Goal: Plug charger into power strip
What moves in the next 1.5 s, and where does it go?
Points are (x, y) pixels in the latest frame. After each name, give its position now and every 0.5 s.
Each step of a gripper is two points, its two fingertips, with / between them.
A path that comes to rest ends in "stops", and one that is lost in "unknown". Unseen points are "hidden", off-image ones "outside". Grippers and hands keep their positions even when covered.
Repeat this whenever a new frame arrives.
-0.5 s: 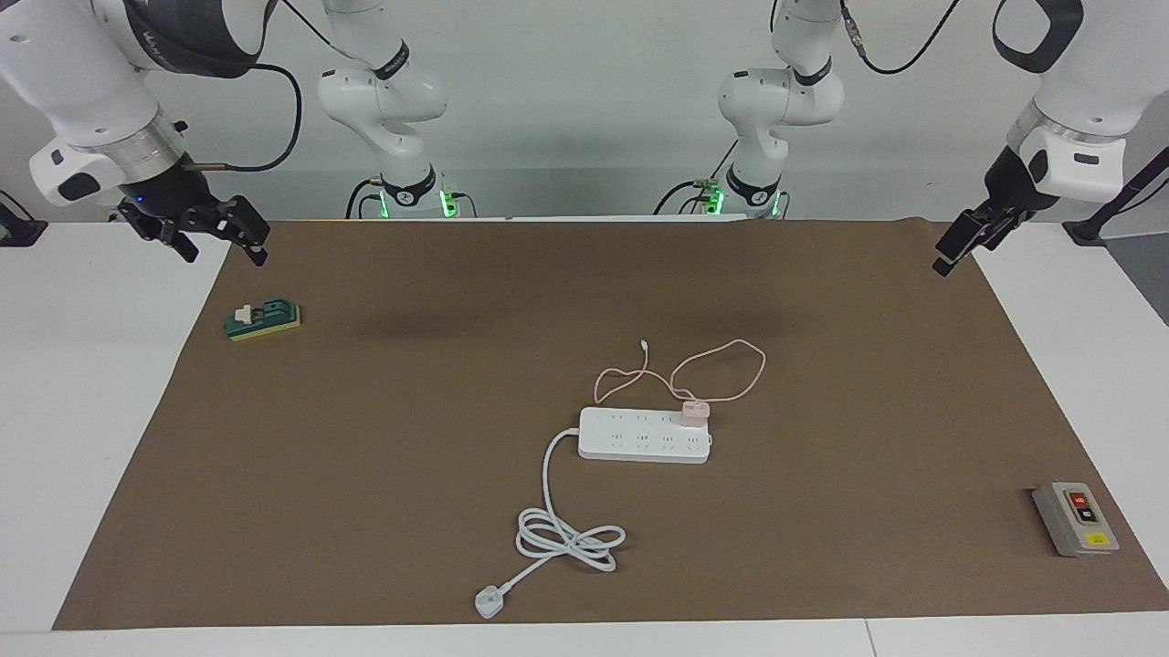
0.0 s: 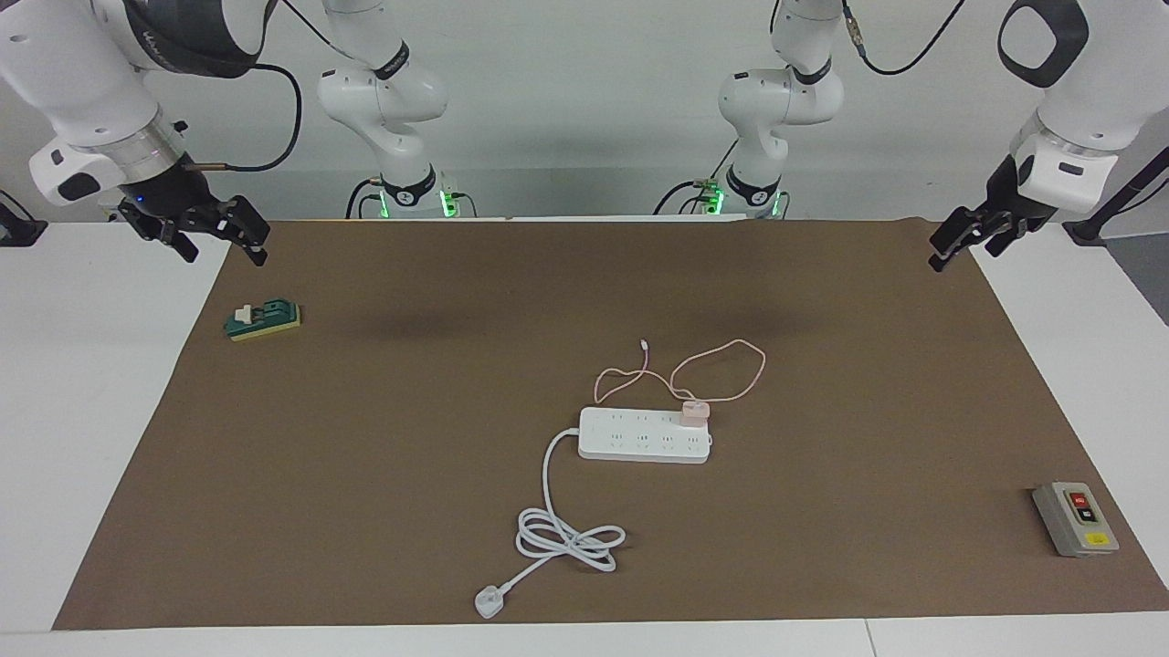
robot's left gripper: (938, 264)/(990, 250) (907, 262)/(962, 252) (903, 261)/(958, 252) (889, 259)/(947, 254)

